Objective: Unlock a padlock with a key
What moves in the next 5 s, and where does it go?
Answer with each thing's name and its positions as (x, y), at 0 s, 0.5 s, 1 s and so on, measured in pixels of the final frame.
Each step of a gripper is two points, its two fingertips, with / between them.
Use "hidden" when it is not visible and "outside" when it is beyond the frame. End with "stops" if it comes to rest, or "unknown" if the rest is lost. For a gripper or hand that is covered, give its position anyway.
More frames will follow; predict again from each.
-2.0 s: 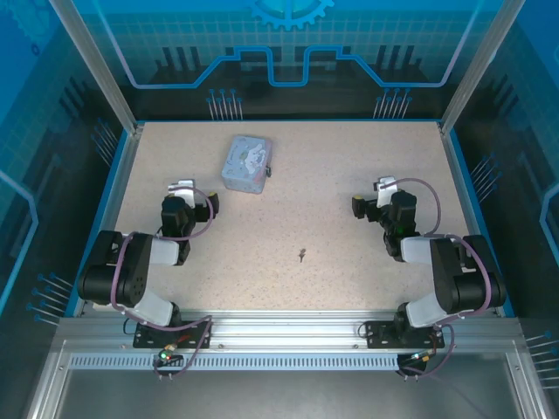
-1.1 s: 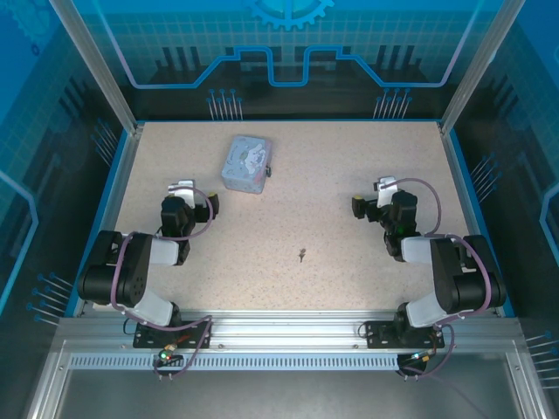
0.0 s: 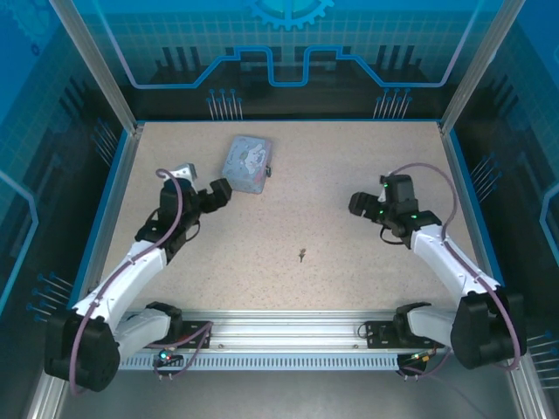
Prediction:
small metal keys on a ring: (302, 255) (302, 255) (302, 255) (302, 254) (305, 246) (308, 226) (303, 208) (302, 206) (302, 205) (305, 203) (314, 199)
robot's left gripper: (193, 188)/(222, 180) (228, 215)/(256, 208) (223, 209)/(252, 201) (222, 206)/(250, 197) (230, 210)/(257, 200) (265, 213)/(281, 196) (290, 203)/(296, 192) (296, 201)/(300, 193) (298, 196)/(298, 196) (300, 197)/(300, 197) (310, 188)/(310, 188)
robot's right gripper: (358, 200)/(381, 209) (312, 248)/(326, 249) (298, 247)/(308, 247) (304, 250)/(305, 250) (307, 238)/(308, 238) (313, 216)/(313, 216) (309, 203)/(309, 203) (309, 201)/(309, 201) (309, 199)/(310, 199) (329, 190)/(336, 205) (327, 198)/(335, 204)

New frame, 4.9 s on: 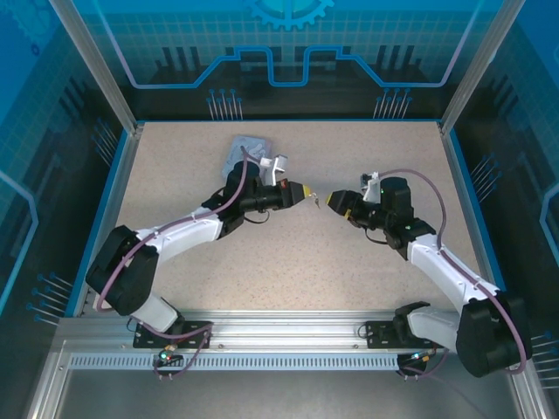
robot's left gripper: (309, 186)/(309, 186) (311, 193)/(311, 193) (313, 194)/(313, 194) (315, 193)/(315, 193) (315, 192)/(316, 192) (304, 189)/(315, 185) (293, 199)/(301, 187) (303, 194)/(309, 183) (307, 198)/(312, 191) (309, 196)/(311, 193) (311, 194)/(311, 194)
robot's right gripper: (329, 197)/(338, 205) (324, 199)/(330, 202) (320, 197)/(324, 199) (317, 199)/(321, 201) (319, 197)/(319, 198) (322, 202)/(322, 202) (319, 205)/(320, 205) (322, 200)/(323, 200) (316, 198)/(317, 198) (315, 199)/(315, 199) (309, 201)/(323, 194)

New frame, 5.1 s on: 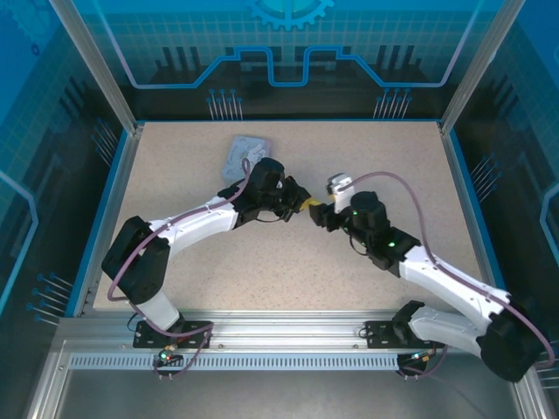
small metal keys on a ring: (307, 206) (308, 199) (309, 192) (310, 186) (311, 186) (311, 187) (311, 186) (311, 185) (315, 186) (321, 195) (324, 190)
robot's left gripper: (311, 195)/(311, 194) (313, 187)/(314, 187) (306, 175)/(306, 175) (308, 169)/(309, 169) (309, 169)/(309, 169) (308, 170)/(308, 170) (306, 167)/(306, 167) (302, 173)/(309, 167) (294, 179)/(303, 172) (248, 141)/(268, 127) (226, 137)/(252, 126)
robot's right gripper: (315, 198)/(332, 191) (328, 194)/(340, 200) (326, 189)/(329, 197) (318, 182)/(320, 190) (314, 180)/(315, 186) (313, 179)/(314, 183) (314, 178)/(314, 180) (314, 179)/(314, 179) (319, 181)/(320, 181) (326, 189)/(326, 189) (329, 183)/(329, 184)

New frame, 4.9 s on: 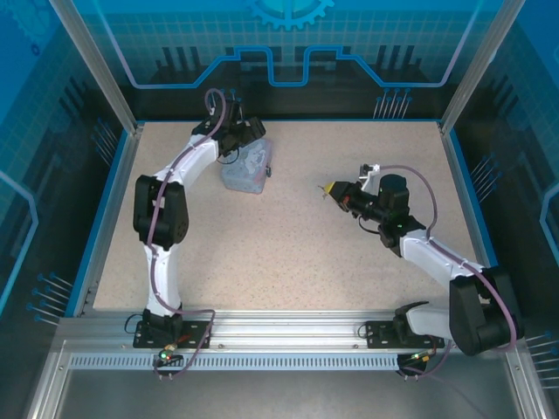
small metal keys on a ring: (323, 190) (325, 191) (332, 196) (340, 206) (343, 216) (339, 217) (330, 208) (331, 201) (334, 200) (318, 206) (313, 211)
blue and pink cartoon tin box: (246, 164) (246, 164) (258, 168) (285, 193) (302, 208) (300, 207) (294, 205) stops
small metal padlock: (268, 172) (268, 172) (277, 178) (289, 210) (297, 230) (295, 229) (291, 227) stops
robot's left gripper: (232, 139)/(257, 127) (223, 131)/(248, 121) (251, 134)/(273, 123) (310, 163)/(333, 158) (272, 156)/(295, 148) (261, 186)/(284, 179) (258, 195)/(281, 186) (260, 202)/(281, 192) (244, 197)/(267, 188) (252, 230)/(277, 227) (271, 232)/(294, 238)
robot's right gripper: (328, 185)/(329, 185) (330, 186)/(330, 186) (337, 190)/(337, 190) (348, 201)/(348, 202) (349, 211)/(350, 212) (345, 214)/(345, 214) (330, 202)/(331, 203) (327, 195)/(327, 196) (347, 192)/(347, 193) (320, 202)/(320, 203) (316, 204)/(317, 205)

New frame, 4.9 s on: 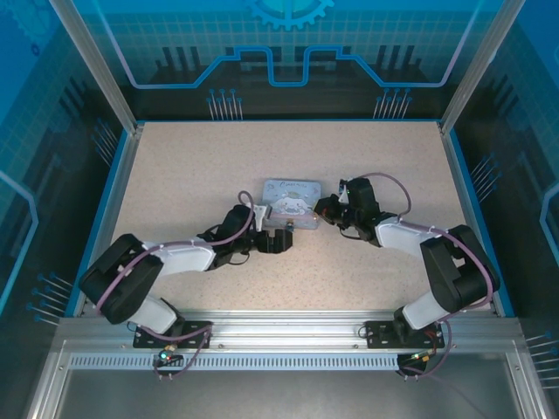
robot's left gripper: (269, 230)/(292, 234) (279, 226)/(303, 235) (283, 219)/(307, 229) (289, 215)/(312, 224) (293, 216)/(314, 222) (292, 217)/(312, 221) (293, 217)/(306, 218) (293, 217)/(303, 217) (292, 216)/(301, 217) stops

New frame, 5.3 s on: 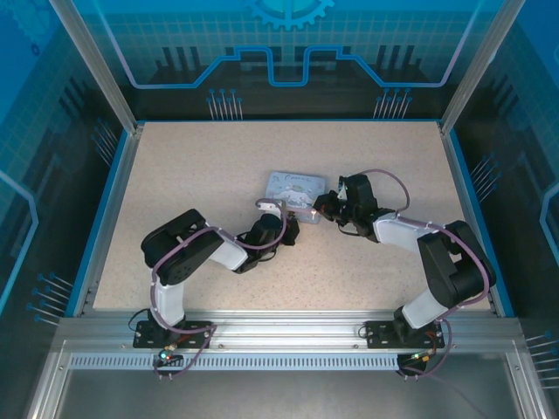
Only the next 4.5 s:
small metal keys on a ring: (313, 210) (317, 209) (320, 208) (320, 205) (324, 200) (330, 197) (331, 208) (331, 218) (331, 226) (327, 220)
blue and pink cartoon tin box: (294, 197) (294, 202) (296, 206) (295, 204) (301, 203) (309, 202) (308, 198) (307, 195) (305, 192) (302, 189)
small metal padlock: (292, 218) (296, 222) (300, 225) (303, 224) (309, 225) (317, 224) (316, 219) (314, 214) (313, 210) (311, 205)
robot's left gripper: (294, 219)/(297, 219) (300, 225)/(302, 225) (305, 231)/(307, 231) (308, 230)/(310, 229) (314, 226)/(315, 225) (320, 227)/(321, 227) (315, 229)/(317, 228) (315, 220)/(317, 219) (316, 209)/(317, 208) (314, 205)/(314, 204)
robot's right gripper: (316, 202)/(317, 202) (322, 201)/(322, 202) (323, 203)/(324, 203) (324, 201)/(324, 201) (326, 194)/(327, 195) (335, 191)/(335, 191) (337, 202)/(337, 202) (338, 231)/(338, 232) (335, 220)/(335, 220) (332, 215)/(332, 216)

